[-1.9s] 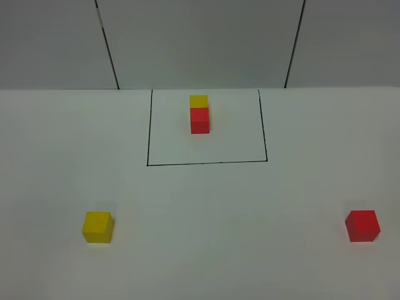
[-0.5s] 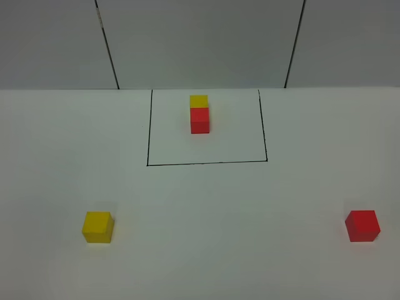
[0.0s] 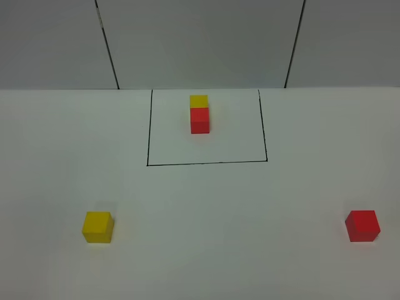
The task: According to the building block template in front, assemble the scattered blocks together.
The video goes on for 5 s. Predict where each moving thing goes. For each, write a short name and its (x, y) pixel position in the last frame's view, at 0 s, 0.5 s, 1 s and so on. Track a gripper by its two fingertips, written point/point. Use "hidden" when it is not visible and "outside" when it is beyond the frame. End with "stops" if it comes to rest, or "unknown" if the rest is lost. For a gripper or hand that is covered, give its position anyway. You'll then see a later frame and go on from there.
yellow cube: (98, 227) (98, 227) (98, 227) (98, 227) (98, 227) (98, 227) (100, 228) (88, 196) (117, 179) (166, 173) (174, 178)
left gripper: outside outside (12, 229)/(42, 231) (48, 217)/(98, 217) (66, 224)/(113, 224) (78, 232)/(122, 232) (84, 234)/(116, 235) (79, 195)/(98, 204) (112, 175)/(122, 191) (162, 171)/(164, 191) (171, 176)/(171, 196)

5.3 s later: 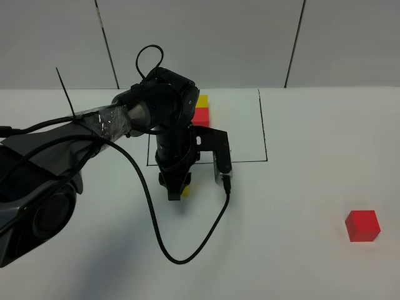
yellow cube: (179, 182) (178, 184) (186, 183) stops
left gripper: (176, 180)/(174, 199) (175, 181)/(171, 201) (181, 179)/(178, 200) (185, 173)/(185, 192) (188, 165)/(191, 181) (164, 146)/(173, 158) (94, 107)/(109, 114) (3, 116)/(10, 121) outside outside outside

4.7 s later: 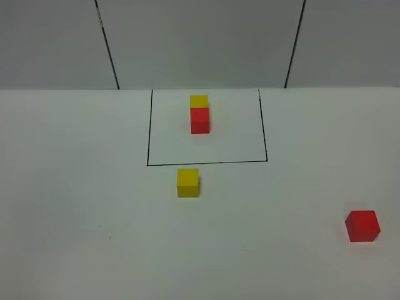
right gripper: outside outside outside outside outside outside outside outside outside (354, 222)/(399, 220) (340, 230)/(396, 228)

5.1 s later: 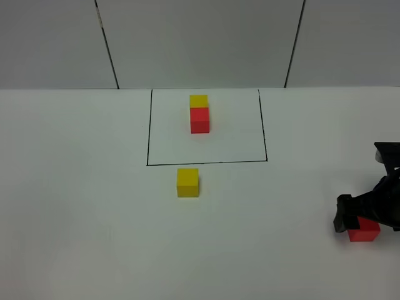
red cube: (362, 226) (361, 224) (327, 182) (280, 171) (251, 174) (233, 180) (217, 182) (213, 182) (209, 182) stops
right gripper: (338, 231)/(395, 230) (350, 240)/(375, 239) (328, 210)/(338, 190) (292, 193)/(292, 173) (266, 192)/(264, 172) (248, 198)/(246, 178) (233, 202)/(231, 181) (230, 203)/(227, 182) (226, 204)/(224, 182) (227, 204)/(224, 182) (221, 204)/(220, 174)

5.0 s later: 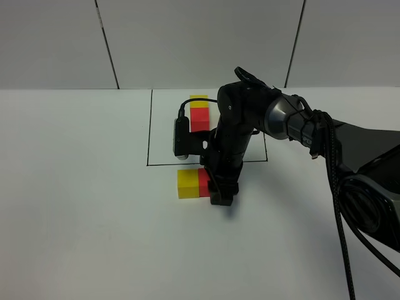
yellow cube: (188, 184) (188, 184) (188, 184) (188, 184) (188, 184) (188, 184) (188, 183) (187, 181) hidden hidden (206, 181)
red cube: (209, 182) (209, 182) (209, 182) (209, 182) (209, 182) (209, 182) (209, 183) (210, 184) (212, 181) (210, 188) (206, 199)
right gripper: (220, 204)/(219, 173) (211, 159)/(233, 134) (260, 135)/(310, 124) (248, 152)/(280, 132) (226, 178)/(231, 145) (202, 199)/(203, 163) (199, 206)/(200, 175) (193, 198)/(208, 177) (198, 181)/(225, 176) (197, 188)/(223, 187) (193, 199)/(219, 198)

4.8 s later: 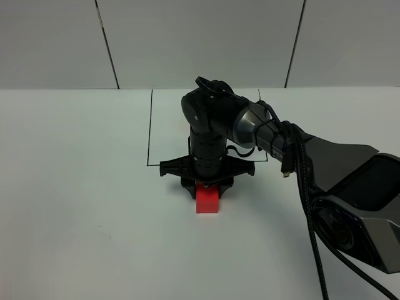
right gripper: (194, 198)/(220, 197) (192, 199)/(218, 199) (179, 196)/(232, 193) (199, 159)/(253, 150) (288, 105)/(346, 102) (337, 71)/(394, 73) (369, 102)/(399, 103) (398, 181)/(399, 183) outside outside outside

